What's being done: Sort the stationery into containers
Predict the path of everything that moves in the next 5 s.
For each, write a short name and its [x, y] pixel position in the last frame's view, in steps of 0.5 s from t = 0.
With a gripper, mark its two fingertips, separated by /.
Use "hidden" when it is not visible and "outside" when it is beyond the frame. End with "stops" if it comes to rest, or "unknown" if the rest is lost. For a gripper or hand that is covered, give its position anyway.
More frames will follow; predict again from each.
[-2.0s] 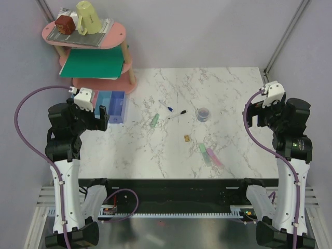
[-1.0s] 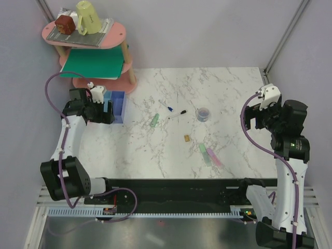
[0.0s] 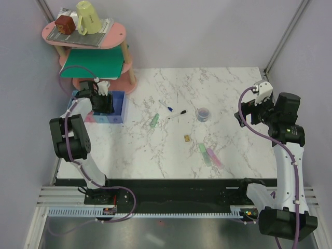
four-compartment blue and pink organizer: [97, 107] [104, 105] [114, 106] [126, 107] [138, 102] [150, 93] [156, 86] [161, 83] [168, 85] stops
robot's left gripper: [105, 110]/[114, 111] [117, 112]/[117, 112] [127, 113]/[127, 113] [139, 114]/[139, 114] [152, 113]/[152, 113] [163, 104]/[163, 104] [165, 95]/[165, 95] [172, 88]/[172, 88] [178, 94]/[180, 95] [178, 93]/[188, 96] [172, 79]/[182, 86]
robot's right gripper: [235, 114]/[252, 106] [235, 114]/[252, 105] [235, 114]/[253, 105] [235, 115]/[253, 106] [235, 115]/[253, 106] [235, 115]/[253, 106] [237, 116]/[255, 108] [239, 117]/[257, 108] [238, 120]/[256, 112] [236, 122]/[254, 114] [228, 119]/[243, 111]

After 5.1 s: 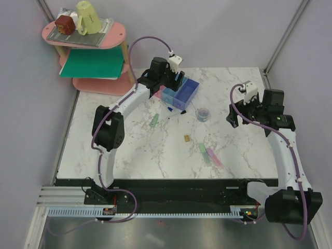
four-compartment blue and pink organizer: [169, 86] [169, 86] [168, 86] [168, 89] [170, 93] [175, 96] [179, 100] [180, 105] [181, 105] stops
clear round jar of paper clips: [203, 114] [203, 114] [203, 114] [203, 114] [203, 114] [203, 115] [209, 117] [212, 118] [214, 118] stops
short translucent green correction pen: [155, 120] [155, 120] [155, 120] [155, 120] [155, 120] [155, 120] [155, 120] [155, 124] [155, 125] stops
blue-capped marker: [166, 106] [166, 106] [166, 106] [166, 107] [165, 109] [166, 110] [172, 116] [172, 121] [173, 123] stops
black-capped marker: [177, 115] [177, 115] [177, 115] [178, 115] [178, 116] [178, 116] [178, 120] [178, 125] stops
robot's left gripper: [171, 77]/[181, 84] [151, 66]/[158, 74] [148, 67]/[154, 76] [146, 73]/[151, 82] [147, 80]/[152, 90] [153, 84]/[159, 93] [156, 89]/[162, 98] [157, 98]/[163, 107] [158, 104]/[164, 113] [157, 102]/[163, 110] [157, 99]/[163, 107]
robot's right gripper: [227, 118]/[242, 110] [218, 116]/[232, 108] [218, 116]/[233, 108] [218, 116]/[232, 108] [218, 117]/[232, 108] [217, 117]/[231, 108] [210, 123]/[222, 114] [208, 119]/[220, 110] [211, 118]/[223, 109] stops

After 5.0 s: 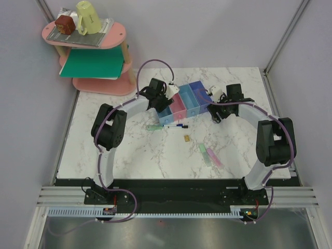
clear round jar of paper clips: [216, 117] [216, 117] [216, 110] [211, 92] [200, 85] [195, 89] [195, 90] [195, 91] stops
robot's left gripper: [157, 99]/[163, 107] [153, 99]/[158, 108] [152, 92]/[158, 102] [159, 88]/[165, 99] [161, 112]/[165, 123] [157, 117]/[161, 128] [157, 116]/[161, 127] [157, 117]/[161, 127] [157, 117]/[161, 127] [155, 116]/[160, 127] [152, 115]/[156, 126]
robot's right gripper: [213, 119]/[222, 111] [214, 119]/[221, 112] [213, 111]/[221, 104] [208, 91]/[217, 85] [196, 84]/[204, 78] [191, 88]/[199, 81] [192, 93]/[199, 87] [190, 91]/[198, 85] [190, 90]/[200, 81] [201, 96]/[213, 86] [204, 104]/[215, 94]

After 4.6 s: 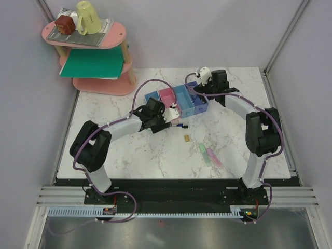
four-compartment blue and pink organizer: [177, 103] [176, 104] [175, 106] [175, 106] [176, 106] [181, 106] [185, 106] [187, 106] [189, 107] [188, 105] [187, 104]
clear round jar of paper clips: [194, 91] [195, 93] [195, 95] [195, 95] [196, 96] [200, 96] [204, 97] stops
robot's left gripper: [155, 116]/[160, 127] [151, 115]/[156, 126] [153, 116]/[158, 127] [151, 96]/[157, 106] [151, 95]/[157, 104] [154, 96]/[159, 104] [159, 97]/[164, 106] [160, 92]/[164, 100] [161, 89]/[165, 97] [162, 85]/[166, 93] [161, 83]/[165, 91]
robot's right gripper: [201, 97]/[213, 87] [204, 104]/[216, 95] [204, 108]/[216, 98] [204, 108]/[216, 99] [204, 108]/[216, 99] [204, 108]/[216, 99] [204, 109]/[216, 100] [205, 111]/[217, 102] [205, 110]/[217, 101] [204, 104]/[216, 95] [202, 99]/[214, 90]

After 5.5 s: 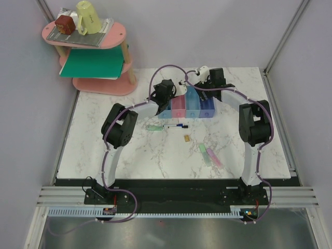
pink highlighter: [215, 158] [215, 158] [215, 158] [215, 158] [216, 157] [216, 151] [212, 137] [197, 106] [193, 100] [192, 99] [189, 101]
robot's left gripper: [160, 85]/[164, 92] [159, 79]/[163, 88] [148, 106]/[153, 116] [133, 127]/[138, 138] [132, 125]/[137, 136] [132, 116]/[138, 128] [129, 114]/[135, 126] [128, 118]/[133, 130] [130, 120]/[134, 133] stops
robot's right gripper: [201, 96]/[212, 88] [202, 94]/[215, 85] [214, 131]/[226, 119] [213, 150]/[222, 138] [210, 158]/[217, 146] [211, 150]/[212, 149] [206, 130]/[206, 130] [191, 97]/[192, 97] [189, 88]/[189, 87] [188, 91]/[194, 88] [198, 99]/[210, 91]

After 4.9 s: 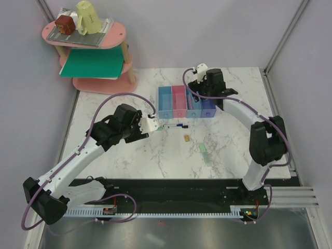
long green highlighter: [205, 155] [205, 155] [205, 155] [206, 152] [206, 148] [206, 140] [202, 103] [197, 96] [196, 99] [194, 101] [194, 102]
short translucent green correction pen: [155, 128] hidden hidden hidden hidden hidden hidden hidden hidden [153, 135] [153, 135]
robot's left gripper: [131, 120]/[135, 133] [132, 121]/[136, 134] [146, 119]/[150, 131] [148, 127]/[151, 138] [150, 124]/[153, 135] [154, 121]/[155, 132] [155, 123]/[155, 131] [155, 128]/[155, 132] [158, 119]/[158, 119] [154, 123]/[155, 127] [149, 136]/[150, 141]
robot's right gripper: [193, 95]/[205, 87] [206, 138]/[215, 130] [202, 154]/[209, 145] [203, 154]/[205, 151] [203, 154]/[205, 151] [200, 139]/[201, 136] [201, 96]/[203, 93] [192, 91]/[195, 89] [189, 95]/[192, 93] [187, 100]/[196, 94] [188, 93]/[198, 85]

